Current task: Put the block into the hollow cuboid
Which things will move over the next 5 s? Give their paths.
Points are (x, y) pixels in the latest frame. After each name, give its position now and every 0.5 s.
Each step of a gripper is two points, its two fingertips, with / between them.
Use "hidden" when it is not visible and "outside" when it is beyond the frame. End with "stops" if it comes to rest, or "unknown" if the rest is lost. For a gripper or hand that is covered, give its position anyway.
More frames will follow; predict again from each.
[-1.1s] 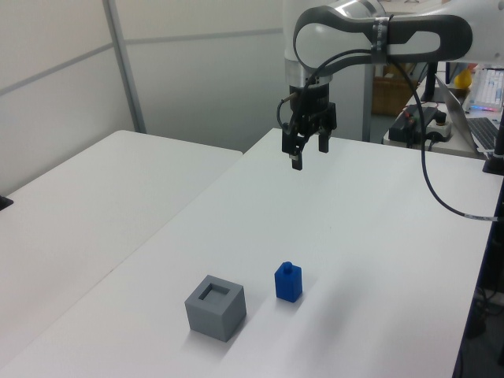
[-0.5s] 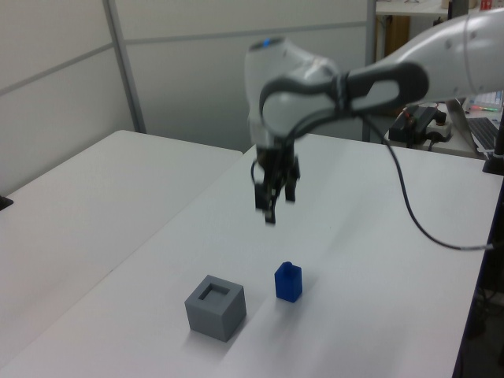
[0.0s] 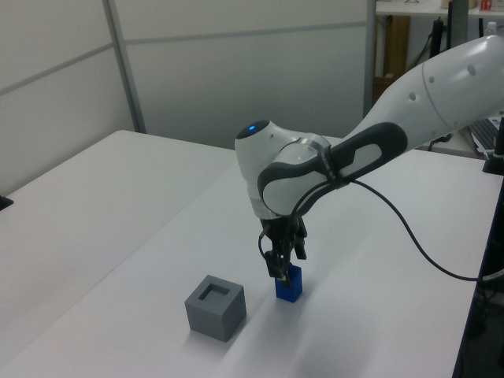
blue block: (288, 283) (289, 281) (272, 260) (226, 241) (218, 259) (215, 275) (214, 282) (213, 284) stops
gripper: (302, 261)/(287, 286) (299, 269)/(287, 287) (280, 242)/(269, 254) (236, 230)/(225, 244) (225, 251)/(215, 266) (226, 264)/(213, 278) (223, 270)/(210, 285) (224, 272)/(209, 286) (222, 274)/(209, 289) (224, 278)/(211, 295) (225, 255)/(201, 282)

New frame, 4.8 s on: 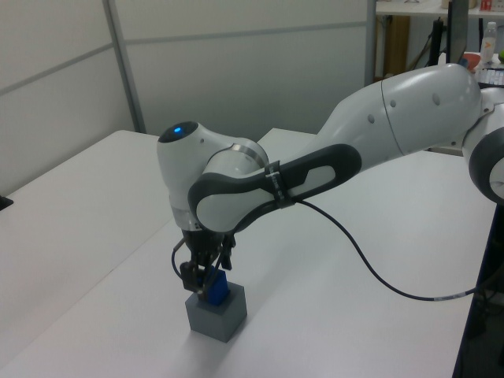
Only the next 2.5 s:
gripper: (226, 271)/(205, 298) (246, 207)/(220, 231) (259, 194)/(232, 217) (267, 195)/(241, 219) (278, 183)/(252, 205) (282, 172)/(256, 193)

